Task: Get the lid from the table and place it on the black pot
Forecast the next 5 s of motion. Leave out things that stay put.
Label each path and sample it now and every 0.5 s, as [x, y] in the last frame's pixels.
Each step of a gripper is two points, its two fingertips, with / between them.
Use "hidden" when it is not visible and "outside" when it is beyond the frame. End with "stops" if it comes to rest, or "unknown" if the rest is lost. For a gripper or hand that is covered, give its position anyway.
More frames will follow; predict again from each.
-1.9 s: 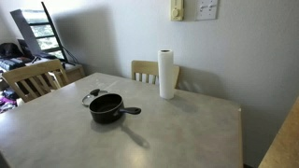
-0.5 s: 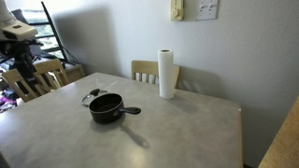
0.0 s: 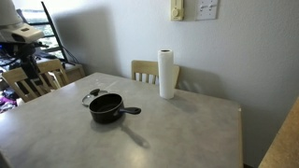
black two-finger gripper: [40, 88]/[35, 86] [47, 88]/[42, 86] [64, 85]/[55, 83] [71, 87]/[62, 84] [72, 86]/[64, 83] [79, 88]/[72, 84] [92, 90]/[86, 85] [97, 91]/[90, 86] [97, 94]/[92, 90] stops

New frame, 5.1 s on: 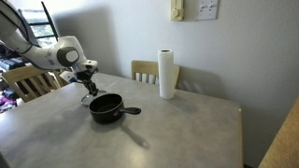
glass lid with black knob: [95, 97] [96, 89] [98, 80] [99, 82] [101, 90] [104, 98] [103, 100] [102, 102] stops
black two-finger gripper: [95, 95]/[93, 92] [95, 86]/[93, 84] [95, 77]/[93, 75] [97, 78]/[95, 76] [99, 86]/[97, 84] [101, 94]/[99, 91] [99, 97]/[100, 93] [97, 99]/[101, 95] [95, 98]/[100, 95] [90, 86]/[93, 84] [83, 77]/[85, 74]

